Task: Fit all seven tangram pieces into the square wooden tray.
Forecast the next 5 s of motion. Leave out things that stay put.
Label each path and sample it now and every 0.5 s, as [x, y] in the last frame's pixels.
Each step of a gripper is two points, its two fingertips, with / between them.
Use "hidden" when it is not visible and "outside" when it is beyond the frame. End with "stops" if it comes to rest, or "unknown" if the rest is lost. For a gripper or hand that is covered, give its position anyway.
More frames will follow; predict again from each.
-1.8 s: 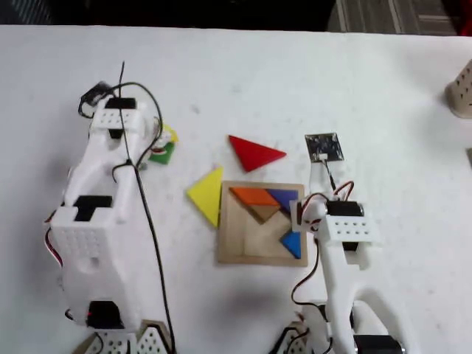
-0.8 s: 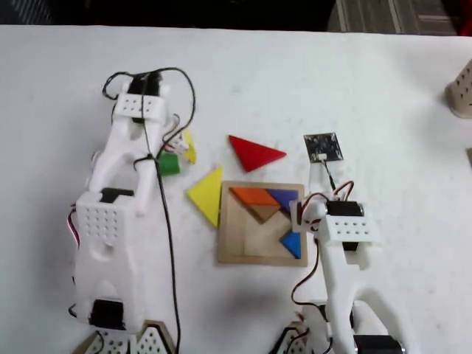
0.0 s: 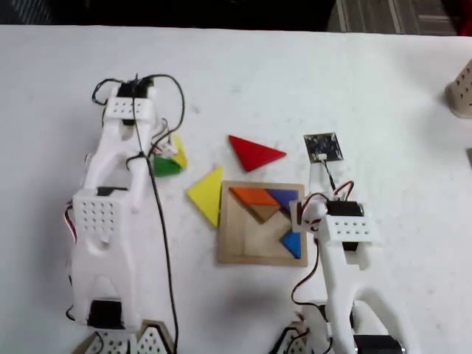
green square piece: [167, 165] [170, 164] [171, 162] [170, 162] [170, 162] [170, 162] [164, 163] [163, 166] [168, 172] [182, 184] [192, 191]
large yellow triangle: [209, 195] [209, 195] [209, 195] [209, 195] [209, 195] [209, 195] [209, 195] [209, 195] [209, 195] [208, 207] [208, 220]
left gripper: [184, 167]/[153, 166] [184, 167]/[158, 164] [177, 163]/[159, 160] [179, 165]/[162, 162] [197, 164]/[157, 161] [194, 161]/[155, 162] [183, 163]/[151, 163] [178, 167]/[150, 165] [182, 175]/[155, 171] [196, 187]/[169, 181] [207, 195]/[180, 188]

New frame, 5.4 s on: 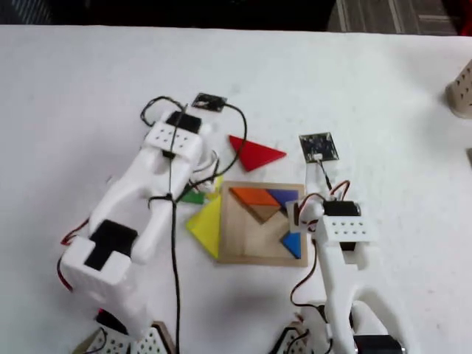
green square piece: [192, 193] [192, 193] [195, 195] [191, 196] hidden hidden hidden hidden hidden [271, 227] hidden
left gripper: [211, 198]/[183, 189] [207, 198]/[180, 190] [207, 201]/[182, 191] [203, 202]/[179, 192] [231, 218]/[208, 205] [265, 233]/[244, 216] [283, 243]/[261, 223] [257, 231]/[235, 214] [209, 207]/[187, 196] [161, 182]/[140, 178] [146, 170]/[126, 169]
right gripper: [310, 219]/[323, 218] [310, 219]/[323, 218] [310, 219]/[323, 218] [310, 219]/[323, 218] [323, 220]/[336, 219] [340, 221]/[353, 222] [347, 221]/[361, 223] [333, 225]/[346, 225] [309, 231]/[322, 229] [286, 238]/[298, 233] [274, 237]/[286, 231]

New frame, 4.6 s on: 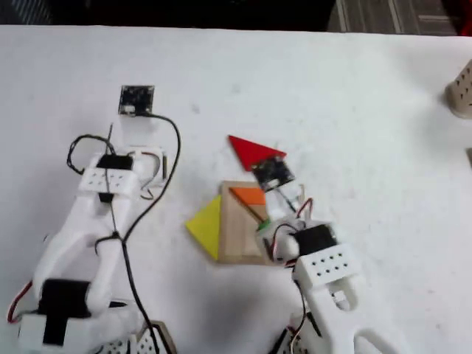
green square piece: [271, 227] hidden hidden [291, 214] [291, 214] [291, 214] [291, 214] [291, 214] [291, 218] stops
square wooden tray: [263, 223] [263, 223] [271, 217] [272, 217] [272, 217] [272, 217] [272, 217] [272, 217] [272, 221] [273, 226] [273, 227]
left gripper: [151, 177]/[131, 175] [145, 168]/[125, 168] [145, 168]/[125, 168] [157, 171]/[137, 169] [260, 187]/[212, 173] [278, 162]/[233, 157] [295, 154]/[252, 149] [290, 158]/[257, 152] [263, 178]/[243, 166] [253, 182]/[237, 169] [266, 165]/[249, 155]
right gripper: [281, 239]/[294, 234] [273, 236]/[285, 230] [290, 225]/[302, 222] [325, 223]/[339, 223] [327, 225]/[340, 225] stops

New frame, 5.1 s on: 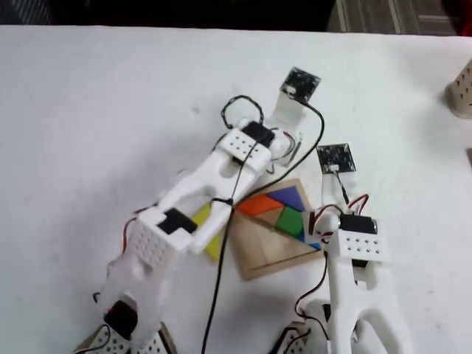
left gripper: [271, 159]/[254, 150] [268, 162]/[250, 156] [240, 175]/[223, 165] [228, 177]/[211, 168] [204, 176]/[187, 169] [191, 173]/[174, 168] [190, 169]/[169, 165] [208, 168]/[168, 164] [222, 166]/[175, 160] [228, 166]/[195, 152] [231, 167]/[197, 151]

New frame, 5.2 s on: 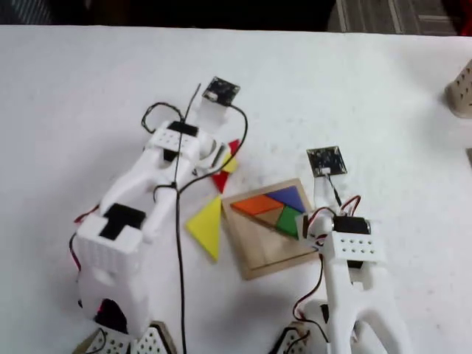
large red triangle: [221, 163] [207, 157] [196, 155] [195, 154] [195, 154] [194, 154] [193, 152] [191, 146] stops
left gripper: [232, 167]/[198, 151] [217, 159]/[185, 145] [206, 155]/[175, 142] [204, 155]/[174, 142] [204, 156]/[170, 141] [204, 156]/[168, 141] [205, 155]/[172, 141] [198, 144]/[176, 134] [198, 146]/[172, 133] [201, 150]/[167, 133] [202, 151]/[167, 133]

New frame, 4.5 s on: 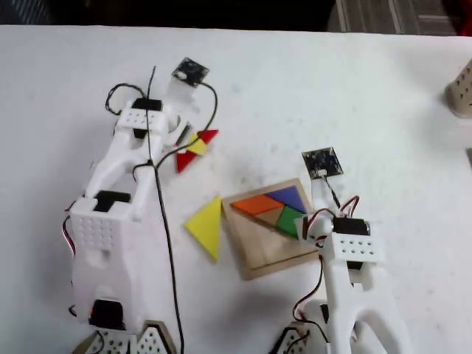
large red triangle: [190, 145] [190, 145] [190, 145] [192, 145] [192, 145] [192, 145] [189, 143] [184, 141] [181, 140] stops
left gripper: [201, 150]/[167, 133] [202, 151]/[167, 133] [202, 152]/[167, 133] [205, 150]/[177, 132] [205, 149]/[176, 132] [205, 146]/[175, 134] [201, 142]/[170, 134] [195, 137]/[163, 134] [190, 135]/[162, 132] [186, 134]/[163, 129] [192, 141]/[161, 130]

